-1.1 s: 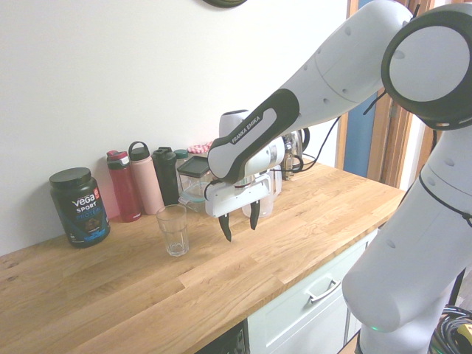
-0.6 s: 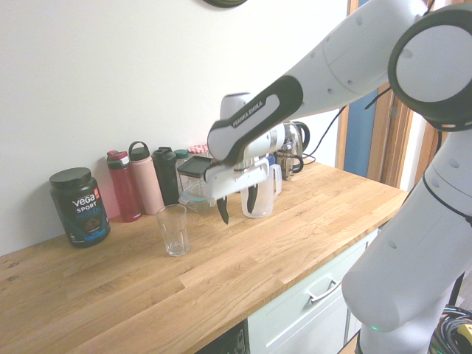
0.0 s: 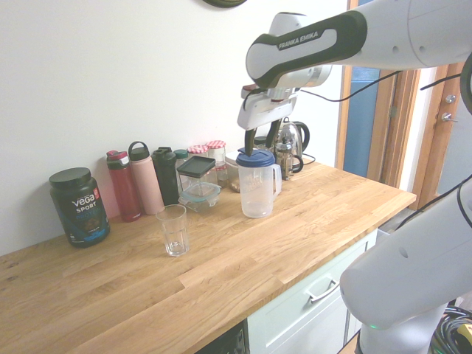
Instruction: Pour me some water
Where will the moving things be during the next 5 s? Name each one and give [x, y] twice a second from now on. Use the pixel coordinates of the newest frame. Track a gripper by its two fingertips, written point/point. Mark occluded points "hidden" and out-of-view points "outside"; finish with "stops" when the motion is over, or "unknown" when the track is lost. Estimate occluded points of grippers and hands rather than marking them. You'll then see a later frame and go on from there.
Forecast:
clear pitcher with blue lid: [257, 184] [257, 184] [257, 184] [257, 184] [257, 184] [256, 183] [255, 177] [249, 168] [228, 181] [220, 190] [217, 196]
robot gripper: [249, 156]/[268, 148] [273, 162]/[291, 154] [274, 180]/[292, 171] [263, 185]/[283, 176] [265, 184]/[276, 178] [266, 182]/[270, 179] [267, 176]/[271, 173] [266, 162]/[269, 159] [246, 166]/[247, 164] [233, 173]/[235, 171] [226, 180]/[227, 177]

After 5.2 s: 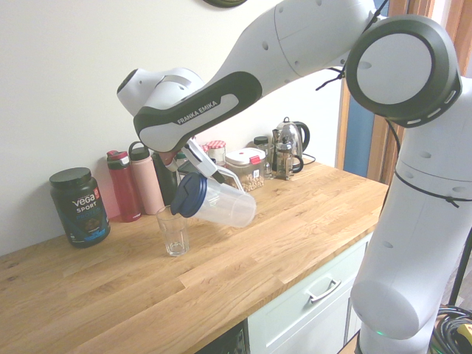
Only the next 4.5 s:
clear pitcher with blue lid: [216, 199] [214, 192] [207, 188] [203, 184] [222, 152] [252, 164] [263, 173] [266, 177] [268, 180] [269, 182]
robot gripper: [223, 182]/[224, 179] [220, 176]/[221, 173] [213, 172]/[215, 169] [211, 167]/[212, 164] [238, 135]/[240, 133] [269, 152]/[272, 150] [277, 168]/[280, 166] [278, 175]/[282, 173] [279, 181]/[283, 178] [280, 184]/[283, 181]

